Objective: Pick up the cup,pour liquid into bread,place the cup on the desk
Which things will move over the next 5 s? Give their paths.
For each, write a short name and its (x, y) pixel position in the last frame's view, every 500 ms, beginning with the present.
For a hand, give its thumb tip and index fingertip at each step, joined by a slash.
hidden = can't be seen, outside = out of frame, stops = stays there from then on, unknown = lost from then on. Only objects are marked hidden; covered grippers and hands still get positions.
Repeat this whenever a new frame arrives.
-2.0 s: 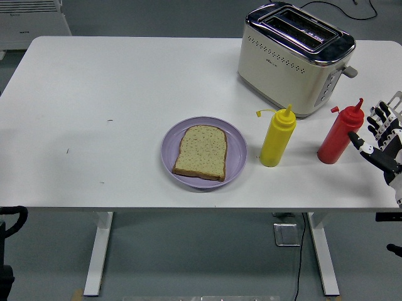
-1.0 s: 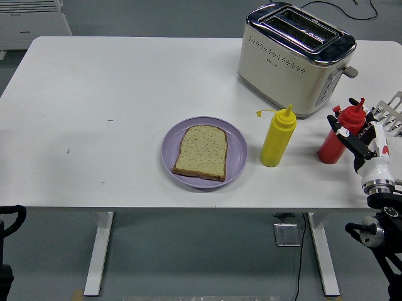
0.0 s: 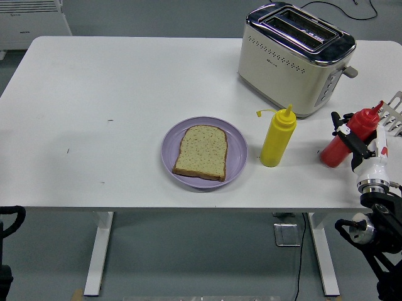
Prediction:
red squeeze bottle: (351, 137) (356, 135) (362, 100) (336, 43) (291, 24) (284, 28) (298, 25) (279, 49) (268, 56) (283, 33) (314, 17)
right robot hand: (334, 114)/(345, 116) (340, 110)/(351, 114) (339, 79)/(351, 80) (306, 47)/(319, 30) (256, 39)/(267, 11) (248, 50)/(250, 18) (264, 50)/(263, 17) (251, 74)/(246, 44) (243, 83)/(234, 53) (246, 49)/(247, 23) (282, 19)/(292, 1)

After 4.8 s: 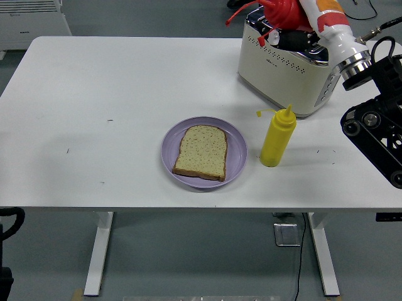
red squeeze bottle: (294, 13) (345, 22) (375, 43) (383, 69) (371, 95) (359, 115) (350, 123) (343, 128) (340, 130) stops
right robot hand: (263, 31)/(269, 2) (310, 2)/(327, 0) (356, 14)/(369, 16) (367, 40)/(379, 44) (352, 69)/(363, 74) (340, 90)/(350, 94) (332, 99)/(342, 103) (325, 103)/(335, 108) (322, 105)/(332, 110) stops

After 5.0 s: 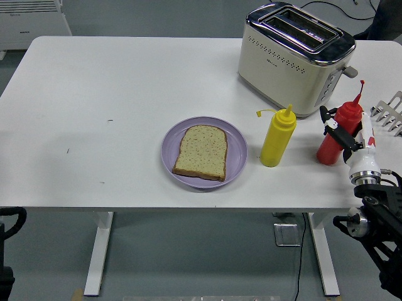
right robot hand: (322, 108)/(332, 112) (322, 107)/(331, 111) (320, 108)/(329, 111) (320, 111)/(328, 112) (318, 118)/(326, 114) (318, 123)/(329, 111) (319, 126)/(337, 106) (320, 130)/(349, 104) (325, 135)/(356, 106) (350, 140)/(376, 117) (375, 142)/(394, 129)

